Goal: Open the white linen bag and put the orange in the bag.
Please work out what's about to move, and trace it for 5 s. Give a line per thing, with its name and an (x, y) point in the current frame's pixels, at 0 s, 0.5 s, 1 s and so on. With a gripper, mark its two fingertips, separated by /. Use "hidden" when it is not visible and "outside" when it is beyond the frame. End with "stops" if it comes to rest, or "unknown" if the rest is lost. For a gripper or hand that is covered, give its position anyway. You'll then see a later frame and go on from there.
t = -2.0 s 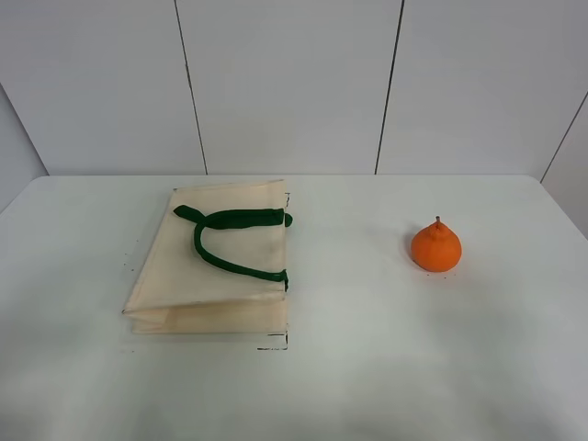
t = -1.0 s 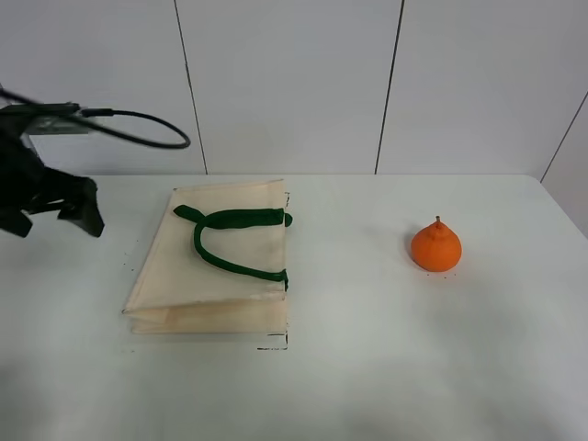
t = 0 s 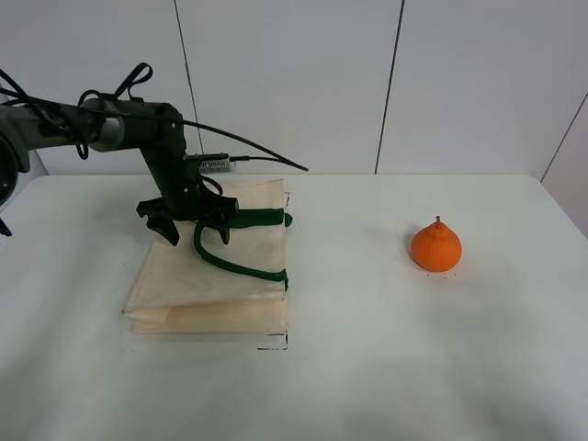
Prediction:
white linen bag with green handles: (215, 260) (215, 260) (215, 258) (215, 253) (212, 243) (211, 241) (211, 241) (211, 241) (211, 241) (211, 241) (221, 231)
orange: (435, 247) (435, 247) (435, 247) (435, 247) (435, 247) (435, 247) (435, 247) (435, 247) (430, 247) (429, 211) (336, 132)
left gripper: (175, 245)/(226, 243) (191, 258)/(219, 256) (203, 243)/(210, 242) (192, 142)/(199, 143) (180, 92)/(186, 94) (178, 86)/(184, 87) (179, 86)/(186, 87) (179, 86)/(186, 87) (181, 86)/(187, 87) (181, 86)/(187, 87) (171, 63)/(177, 64)
right gripper: outside outside outside outside outside (500, 244)/(557, 245) (432, 213)/(487, 208) (420, 248)/(471, 239) (413, 254)/(457, 247) (423, 214)/(438, 206) (329, 137)/(342, 123)

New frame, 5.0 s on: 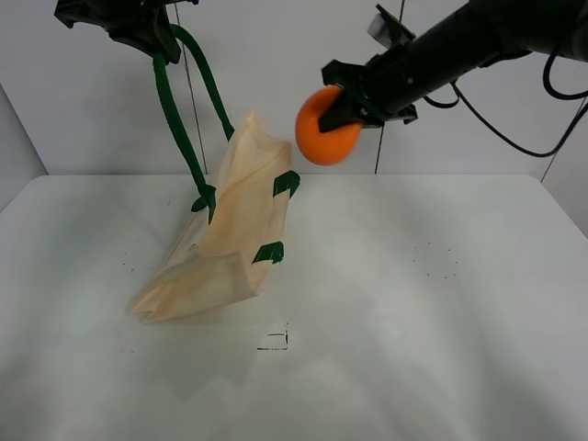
white linen bag with green handles: (221, 230) (221, 230) (223, 230) (225, 231) (227, 231) (227, 232) (227, 232) (227, 232) (227, 232) (227, 233) (229, 245)
orange: (328, 126) (268, 173) (252, 205) (234, 234) (219, 241) (218, 242) (218, 242) (218, 242) (218, 242) (218, 242) hidden
left gripper: (170, 62)/(176, 62) (170, 62)/(176, 62) (170, 62)/(176, 62) (170, 62)/(176, 62) (170, 62)/(176, 62) (170, 62)/(176, 62) (170, 62)/(176, 62) (170, 62)/(176, 62) (170, 62)/(176, 62) (172, 69)/(178, 70) (188, 131)/(195, 132)
right gripper: (321, 130)/(334, 117) (260, 176)/(278, 167) (243, 197)/(269, 195) (230, 204)/(280, 211) (298, 208)/(352, 197) (370, 199)/(423, 191) (427, 188)/(481, 186) (474, 213)/(534, 210) (562, 356)/(586, 358) outside outside

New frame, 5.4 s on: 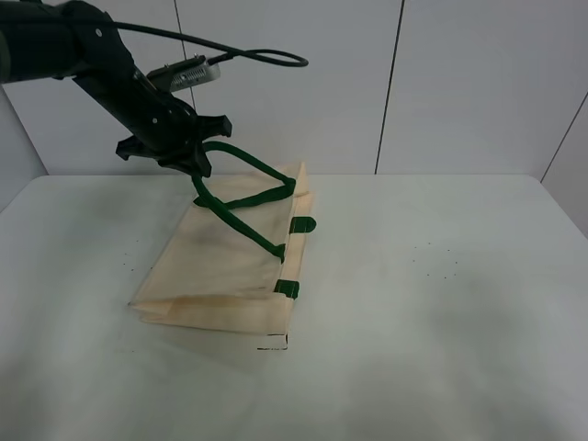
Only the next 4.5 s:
left gripper: (200, 176)/(208, 176) (187, 188)/(232, 183) (137, 194)/(190, 198) (98, 210)/(155, 210) (52, 226)/(114, 223) (8, 295)/(42, 291) outside outside outside outside

